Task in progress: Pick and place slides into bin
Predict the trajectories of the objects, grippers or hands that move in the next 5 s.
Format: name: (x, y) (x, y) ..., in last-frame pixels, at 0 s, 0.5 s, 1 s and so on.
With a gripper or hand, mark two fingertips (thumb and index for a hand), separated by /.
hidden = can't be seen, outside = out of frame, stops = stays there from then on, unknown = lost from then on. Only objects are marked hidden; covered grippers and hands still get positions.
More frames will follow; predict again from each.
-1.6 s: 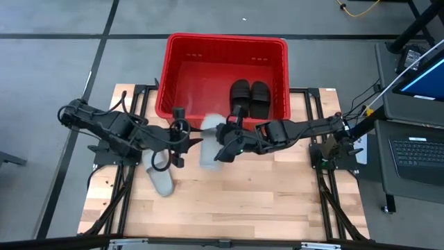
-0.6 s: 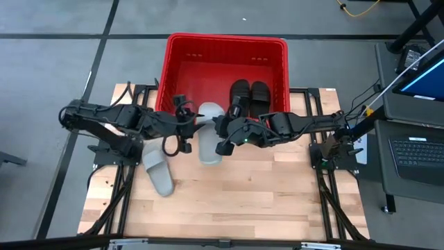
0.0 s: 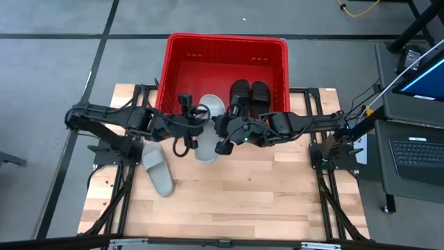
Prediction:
light grey slide sandal: (210, 129) (208, 128) (207, 127) (204, 120) (203, 105) (208, 82) (209, 74) (212, 68) (215, 69) (216, 76) (216, 83)
left gripper: (210, 116)/(210, 124) (210, 117)/(210, 123) (210, 118)/(210, 121) (206, 109)/(206, 112) (201, 89)/(200, 93) (206, 65)/(205, 70) (207, 57)/(207, 60) (212, 54)/(212, 57) (215, 56)/(215, 60) (217, 64)/(217, 68) (216, 71)/(216, 74)
right gripper: (212, 117)/(212, 121) (211, 116)/(212, 122) (210, 116)/(211, 123) (215, 113)/(215, 121) (225, 109)/(227, 117) (235, 101)/(236, 108) (241, 99)/(241, 103) (248, 92)/(248, 95) (250, 90)/(250, 92) stops
human hand on the left: outside outside outside outside outside outside outside (164, 237)/(165, 228) (173, 222)/(175, 213) (177, 224)/(178, 216) (177, 228)/(179, 220)

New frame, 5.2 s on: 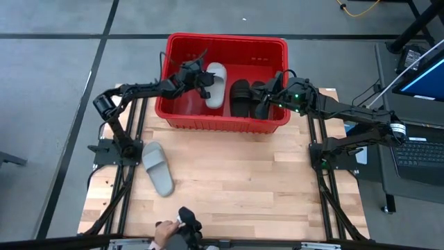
light grey slide sandal: (216, 85) (215, 92) (216, 94) stops
left gripper: (216, 74)/(216, 77) (216, 81)/(216, 84) (218, 83)/(218, 86) (217, 84)/(217, 87) (217, 85)/(217, 88) (218, 85)/(218, 90) (218, 85)/(218, 92) (217, 84)/(217, 91) (215, 81)/(216, 89) (212, 74)/(213, 81) (197, 86)/(197, 89)
right gripper: (250, 89)/(250, 91) (250, 89)/(250, 91) (250, 89)/(250, 91) (250, 89)/(250, 91) (250, 89)/(250, 91) (250, 89)/(250, 91) (250, 89)/(250, 91) (250, 89)/(250, 92) (250, 90)/(250, 92) (249, 92)/(249, 94) (244, 100)/(244, 102)
human hand on the left: (178, 230)/(179, 222) (180, 232)/(182, 222) (184, 231)/(186, 223) (184, 231)/(186, 222) (184, 231)/(187, 222) (184, 231)/(187, 222) (184, 231)/(187, 222) (181, 233)/(185, 224) (177, 236)/(181, 227) (168, 245)/(170, 236) outside

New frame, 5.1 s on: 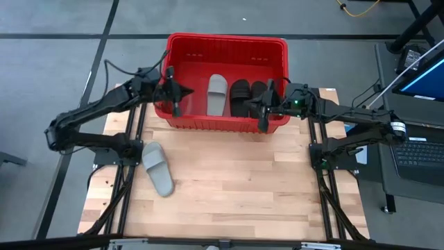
left gripper: (194, 90)/(194, 92) (178, 117)/(178, 118) (173, 136)/(173, 137) (167, 158)/(167, 160) (155, 169)/(159, 173) (149, 169)/(156, 176) (148, 169)/(156, 178) (143, 171)/(154, 179) (134, 172)/(150, 178) (140, 166)/(154, 170) (143, 164)/(155, 168)
right gripper: (243, 102)/(243, 103) (242, 117)/(242, 118) (242, 119)/(242, 120) (242, 120)/(242, 121) stops

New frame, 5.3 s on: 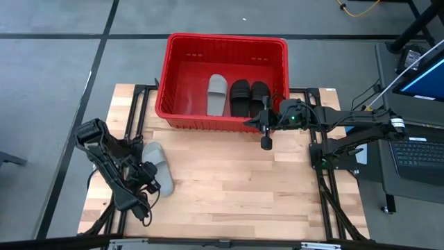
light grey slide sandal: (157, 169) (157, 169) (157, 169) (157, 169) (158, 169) (168, 167) (178, 165) (181, 150) (177, 118) (184, 96) (189, 83)
left gripper: (144, 163)/(155, 167) (144, 164)/(156, 168) (145, 163)/(155, 164) (147, 163)/(154, 163) (149, 163)/(153, 162) (161, 159)/(164, 159) (172, 156)/(175, 155) (176, 140)/(179, 139) (171, 109)/(175, 109) (181, 87)/(184, 89) (187, 74)/(190, 77)
right gripper: (243, 123)/(243, 124) (243, 123)/(243, 124) (243, 122)/(243, 124) (243, 122)/(243, 123) (243, 122)/(243, 123) (243, 122)/(243, 124) (243, 123)/(243, 125) (243, 125)/(243, 126) (241, 122)/(241, 124) (239, 113)/(239, 114) (240, 106)/(240, 107)

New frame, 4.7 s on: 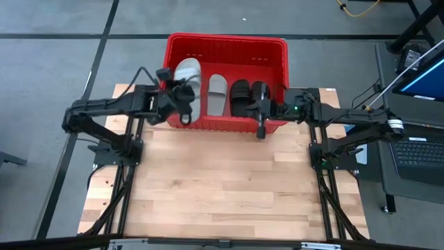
light grey slide sandal: (187, 90) (189, 79) (192, 70) (193, 73) (196, 80) (197, 85) (198, 90) (198, 93) stops
left gripper: (186, 82)/(189, 85) (188, 70)/(190, 73) (189, 60)/(191, 62) (193, 63)/(194, 66) (198, 70)/(199, 73) (200, 76)/(201, 78) (200, 81)/(202, 84) (200, 84)/(202, 87) (199, 84)/(201, 89) stops
right gripper: (239, 109)/(239, 110) (240, 104)/(240, 105) (240, 99)/(240, 101) (242, 95)/(242, 97) (243, 91)/(243, 93) (244, 90)/(244, 91) stops
human hand on the left: outside outside (137, 245)/(137, 237) (146, 233)/(147, 224) (153, 229)/(155, 220) (156, 232)/(158, 223) (157, 235)/(159, 227) (158, 237)/(159, 229) (158, 237)/(159, 228) (158, 237)/(159, 227) outside

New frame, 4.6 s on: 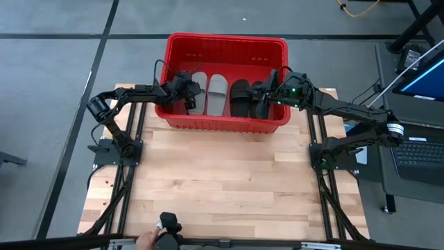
left gripper: (198, 83)/(201, 90) (195, 83)/(198, 90) (193, 82)/(195, 90) (189, 84)/(191, 92) (181, 96)/(182, 101) (173, 108)/(173, 110) (167, 117)/(167, 119) (175, 129)/(175, 131) stops
right gripper: (246, 89)/(246, 90) (246, 89)/(246, 91) (246, 89)/(246, 91) (246, 92)/(246, 94) (243, 106)/(243, 108) (240, 120)/(240, 122) (240, 122)/(240, 124) (242, 123)/(242, 124) (257, 126)/(257, 128) (264, 133)/(264, 134) (272, 140)/(272, 141)

